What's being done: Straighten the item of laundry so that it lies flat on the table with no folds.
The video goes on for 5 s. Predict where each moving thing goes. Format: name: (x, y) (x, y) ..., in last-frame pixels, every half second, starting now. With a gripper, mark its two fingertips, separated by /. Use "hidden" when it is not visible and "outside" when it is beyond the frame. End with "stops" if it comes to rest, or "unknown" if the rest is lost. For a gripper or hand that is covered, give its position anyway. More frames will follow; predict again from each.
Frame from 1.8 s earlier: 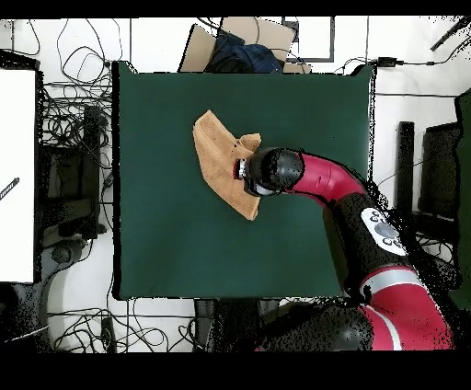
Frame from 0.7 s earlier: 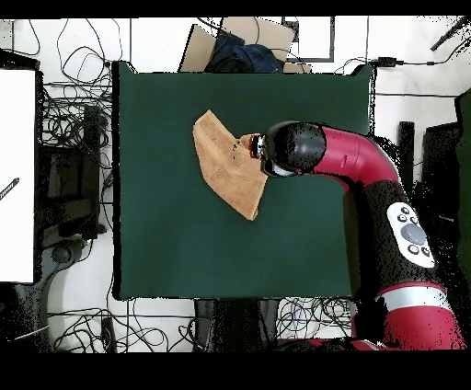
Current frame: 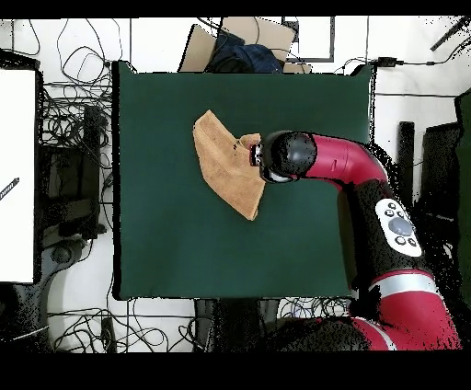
gripper: (259, 156)/(274, 156) (261, 156)/(276, 155) (260, 152)/(274, 152) (250, 151)/(264, 149) (240, 150)/(255, 148) (241, 157)/(255, 155) (247, 157)/(249, 157) (248, 157)/(248, 157) (246, 157)/(252, 157) (246, 157)/(259, 156) (246, 157)/(259, 156)

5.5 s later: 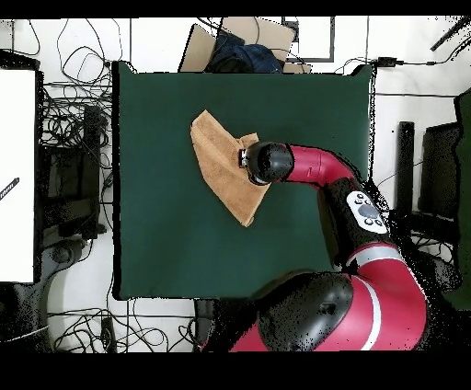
gripper: (246, 157)/(257, 156) (249, 156)/(249, 156) (248, 156)/(248, 156) (246, 155)/(246, 155) (238, 160)/(244, 159) (236, 160)/(249, 158) (236, 160)/(249, 158) (238, 161)/(251, 158) (239, 165)/(252, 162) (244, 165)/(257, 163) (244, 165)/(255, 163)

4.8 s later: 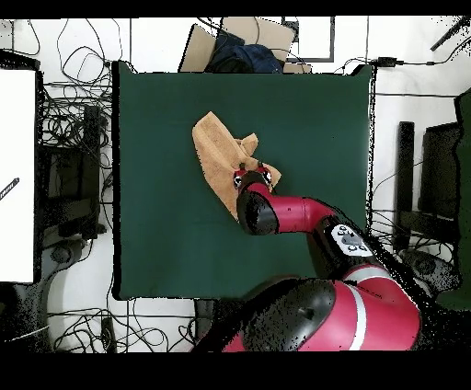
tan towel: (234, 169) (234, 169) (234, 169) (234, 169) (235, 170) (237, 172) (239, 179) (238, 192) (233, 208) (231, 215) (234, 217)
gripper: (244, 165)/(257, 163) (245, 164)/(245, 164) (245, 164)/(245, 164) (245, 165)/(245, 165) (245, 165)/(245, 165) (249, 169)/(249, 169) (256, 176)/(256, 176) (253, 193)/(253, 193) (246, 216)/(246, 216) (244, 226)/(244, 226) (246, 231)/(246, 231)

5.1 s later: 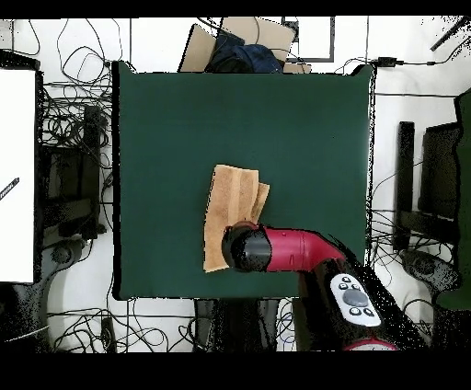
gripper: (246, 231)/(246, 231) (245, 228)/(245, 228) (231, 236)/(231, 236) (215, 240)/(215, 240) (221, 236)/(221, 236) (216, 237)/(223, 237) (211, 240)/(225, 239) (214, 245)/(228, 245) (216, 249)/(229, 248) (227, 254)/(240, 254) (229, 256)/(243, 257)

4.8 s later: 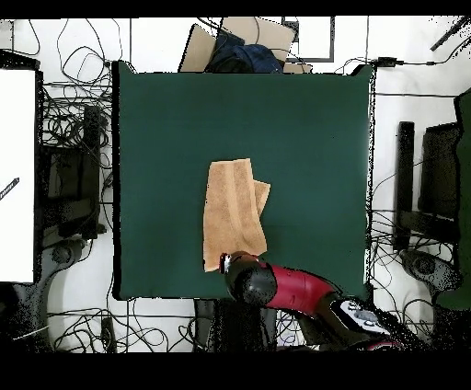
gripper: (228, 257)/(242, 257) (231, 255)/(245, 255) (231, 257)/(245, 257) (231, 250)/(245, 250) (230, 239)/(243, 240) (228, 238)/(241, 238) (228, 239)/(241, 239) (227, 233)/(240, 233) stops

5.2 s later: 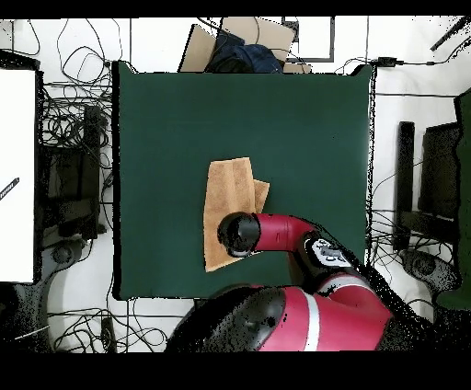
tan towel: (233, 213) (236, 213) (236, 213) (236, 213) (236, 213) (239, 218) (242, 219) (245, 219) (248, 213) (246, 208) (246, 208)
gripper: (229, 234)/(241, 232) (238, 232)/(240, 232) (238, 232)/(240, 232) (238, 233)/(239, 232) (237, 234)/(239, 234) (239, 237)/(240, 237) (240, 234)/(242, 234) (243, 233)/(244, 233) (246, 223)/(248, 223) (231, 218)/(246, 216) (230, 218)/(246, 217)

